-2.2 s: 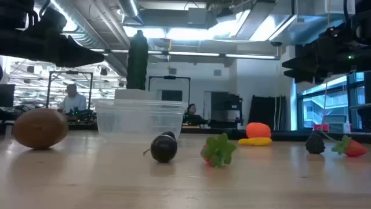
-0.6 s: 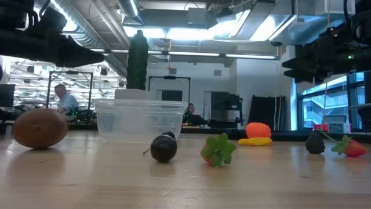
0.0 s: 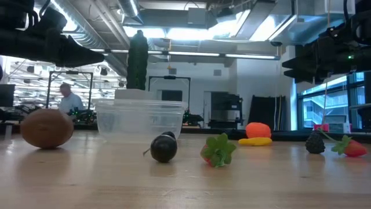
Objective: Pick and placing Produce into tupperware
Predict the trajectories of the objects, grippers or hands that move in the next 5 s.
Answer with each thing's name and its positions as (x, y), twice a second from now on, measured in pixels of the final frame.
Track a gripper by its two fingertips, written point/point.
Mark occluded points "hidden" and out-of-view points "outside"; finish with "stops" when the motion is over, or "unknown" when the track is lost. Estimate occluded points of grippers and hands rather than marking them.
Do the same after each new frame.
robot's left gripper: (103, 60)/(103, 58) (103, 60)/(103, 58) (103, 60)/(103, 58) (103, 60)/(103, 58) (103, 60)/(103, 58) (101, 29)/(96, 23) (104, 19)/(98, 11) (111, 32)/(105, 24) (113, 44)/(103, 33) (112, 43)/(101, 28) (108, 30)/(89, 11)

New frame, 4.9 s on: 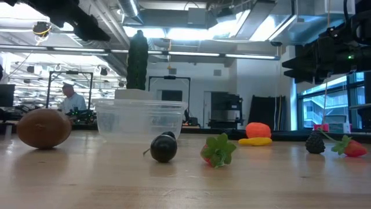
robot's left gripper: (109, 39)/(93, 23) (107, 21)/(80, 5) (93, 43)/(49, 32) (81, 55)/(21, 53) (76, 91)/(15, 93) (74, 115)/(11, 120) (77, 122)/(11, 128) (79, 134)/(12, 143) (80, 134)/(14, 143) stops

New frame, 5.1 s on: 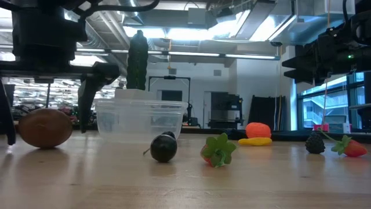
brown kiwi: (45, 128) (47, 128) (48, 128) (49, 128) (50, 122) (74, 109) (112, 93) (151, 76) (149, 91) (147, 107) (145, 115)
robot's left gripper: (83, 133)/(17, 142) (80, 133)/(21, 141) (77, 137)/(25, 144) (65, 146)/(20, 151) (64, 146)/(20, 151) (91, 91)/(62, 89) (150, 47)/(146, 44) (153, 89)/(151, 88) (148, 119)/(145, 119) stops

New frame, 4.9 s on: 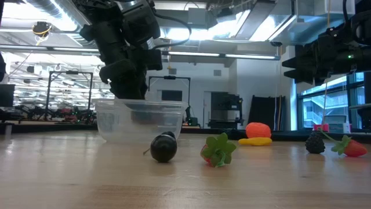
brown kiwi: (146, 113) (140, 125) (137, 125) (141, 125) (137, 125) (141, 125) (136, 125) (139, 125) (138, 125) (137, 125) (140, 125)
red raspberry: hidden hidden hidden hidden hidden hidden hidden hidden hidden (107, 68) (125, 74)
robot's left gripper: (147, 120)/(145, 119) (134, 102)/(127, 100) (97, 66)/(80, 51) (39, 101)/outside (16, 118)/outside outside outside outside outside (70, 88)/(52, 81) (130, 83)/(125, 83)

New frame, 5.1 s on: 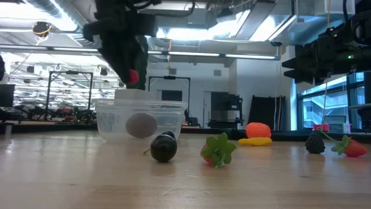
red raspberry: (132, 77) (139, 95) (133, 112) (128, 118) (123, 124) (119, 129) stops
robot's left gripper: (133, 85)/(128, 84) (138, 102)/(134, 102) (137, 118)/(133, 119) (139, 112)/(135, 113) (137, 94)/(130, 94) (99, 57)/(90, 49) (2, 69)/(4, 65) outside outside outside outside

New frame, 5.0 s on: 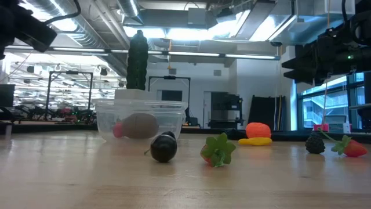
red strawberry: hidden hidden hidden hidden hidden hidden hidden hidden (54, 93) (141, 61) (152, 72)
robot's left gripper: outside outside outside outside outside outside outside outside (46, 118)/(38, 105) (149, 68)/(150, 58) (148, 99)/(151, 96)

